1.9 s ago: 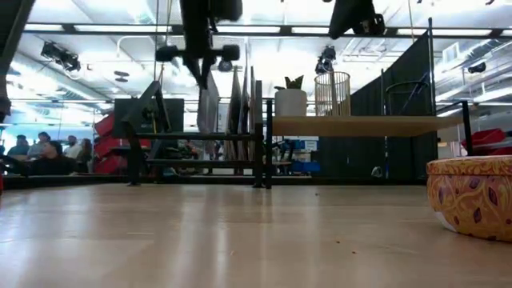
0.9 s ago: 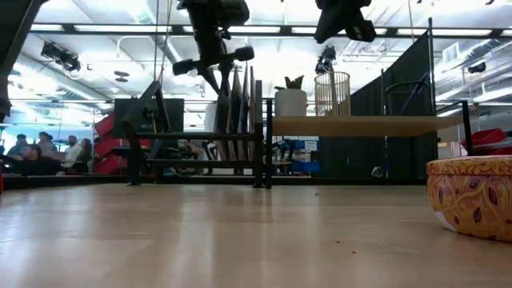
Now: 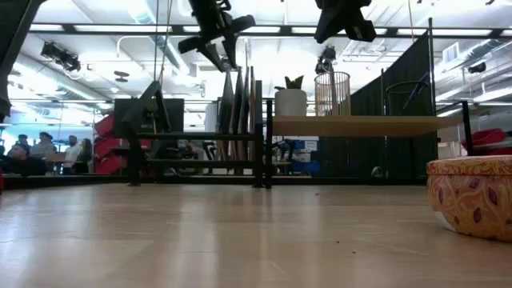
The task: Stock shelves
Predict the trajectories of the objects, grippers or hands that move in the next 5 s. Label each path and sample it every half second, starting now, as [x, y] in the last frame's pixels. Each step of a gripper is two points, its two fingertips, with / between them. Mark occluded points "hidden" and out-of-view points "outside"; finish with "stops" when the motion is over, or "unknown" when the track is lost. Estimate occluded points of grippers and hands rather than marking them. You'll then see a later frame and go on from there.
gray notebook: [226, 122] [226, 122] [226, 122] [229, 122] [235, 122] [241, 122] stops
left gripper: [223, 72]/[235, 69] [213, 66]/[219, 64] [207, 102]/[210, 101] [218, 113]/[221, 111] [228, 111]/[231, 110] [238, 110]/[241, 108] [234, 94]/[237, 92] [230, 78]/[234, 76] [236, 8]/[239, 7] [219, 35]/[224, 33] [190, 104]/[197, 102]
right gripper: [315, 42]/[320, 43] [315, 41]/[320, 43] [312, 38]/[317, 39] [310, 34]/[314, 36] [310, 33]/[314, 35] [310, 33]/[314, 34] [310, 33]/[314, 34] [310, 33]/[314, 34] [310, 31]/[314, 34] outside outside

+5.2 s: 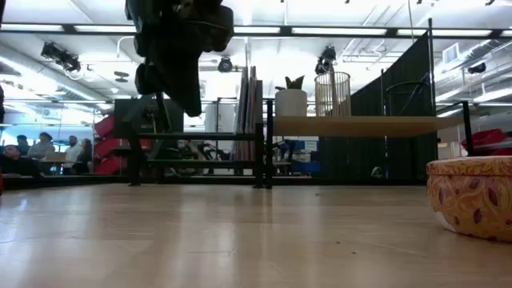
orange patterned tin: [490, 198] [490, 198] [490, 198] [485, 198] [471, 192] [456, 141] [414, 39] [406, 48] [390, 85] [385, 104] [384, 107]
left gripper: [192, 117]/[200, 114] [192, 113]/[200, 111] [199, 110]/[206, 107] [201, 108]/[208, 105] [202, 107]/[210, 105] [202, 107]/[210, 105] [210, 103]/[216, 101] [234, 93]/[241, 90] [245, 91]/[252, 87] [252, 89]/[259, 85] [252, 89]/[259, 85]
right gripper: outside outside outside outside [446, 202]/[471, 220] [419, 154]/[442, 161] [383, 47]/[394, 64] [379, 54]/[410, 62] [369, 95]/[402, 98] [366, 113]/[398, 114] [367, 114]/[399, 114]

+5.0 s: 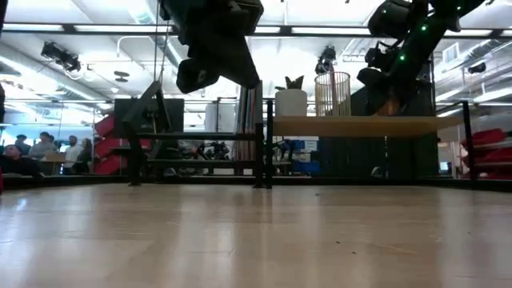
left gripper: [252, 89]/[259, 85] [251, 89]/[258, 85] [251, 89]/[258, 85] [258, 83]/[266, 79] [262, 79]/[270, 75] [264, 78]/[272, 73] [264, 78]/[272, 73] [264, 78]/[271, 73] [264, 78]/[271, 73] [264, 77]/[271, 72] [275, 54]/[282, 48]
right gripper: [367, 114]/[399, 114] [361, 114]/[399, 114] [363, 79]/[382, 81] [377, 86]/[388, 87] [388, 98]/[394, 99] [395, 108]/[400, 109] [394, 102]/[399, 102] [393, 95]/[399, 96] [393, 90]/[399, 90] [391, 87]/[398, 88] [388, 48]/[396, 53]

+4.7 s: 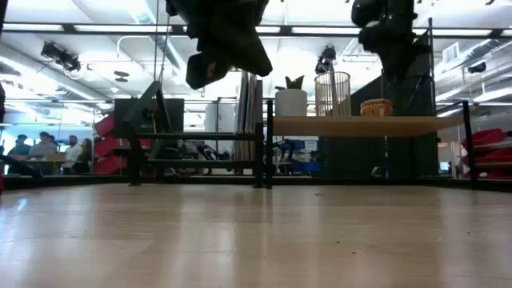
blue tape dispenser: hidden hidden hidden hidden hidden hidden hidden [483, 122] [413, 145] [355, 170] [354, 174]
left gripper: [264, 77]/[271, 72] [282, 39]/[289, 33] [286, 21]/[293, 14] [284, 19]/[289, 11] [282, 20]/[288, 13] [282, 23]/[287, 15] outside outside [233, 3]/[238, 0] outside outside
right gripper: [390, 85]/[397, 86] [387, 24]/[395, 31] outside outside outside outside outside [492, 126]/[510, 116] [401, 155]/[441, 150] [346, 174]/[390, 173] [353, 172]/[405, 173]

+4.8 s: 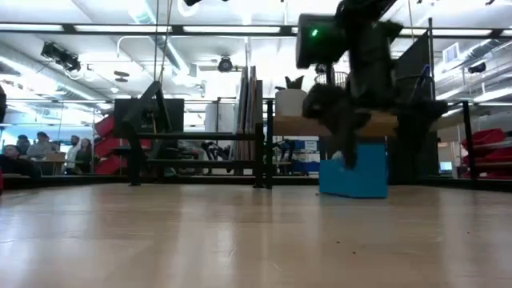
blue tape dispenser: [354, 174] [354, 174] [354, 174] [354, 174] [330, 159] [318, 163] [305, 167] [292, 171] stops
right gripper: [350, 170]/[402, 169] [356, 177]/[410, 179] [362, 184]/[417, 190] [337, 190]/[391, 193] [317, 176]/[364, 178] [302, 179]/[346, 181] [286, 181]/[329, 183] [271, 184]/[311, 186] [286, 168]/[328, 171] [376, 116]/[405, 126] outside

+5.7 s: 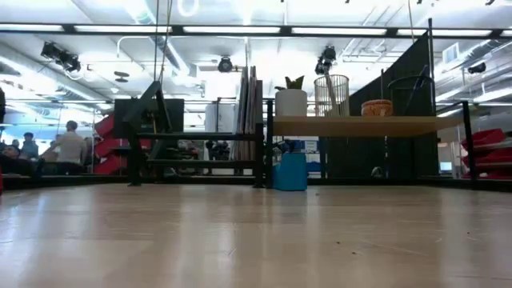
gray patterned tin: hidden hidden hidden hidden hidden hidden hidden hidden [456, 151] [363, 173] [358, 180]
right gripper: outside outside outside outside outside outside outside outside [451, 162]/[484, 160] [341, 182]/[387, 182] [334, 186]/[381, 188]

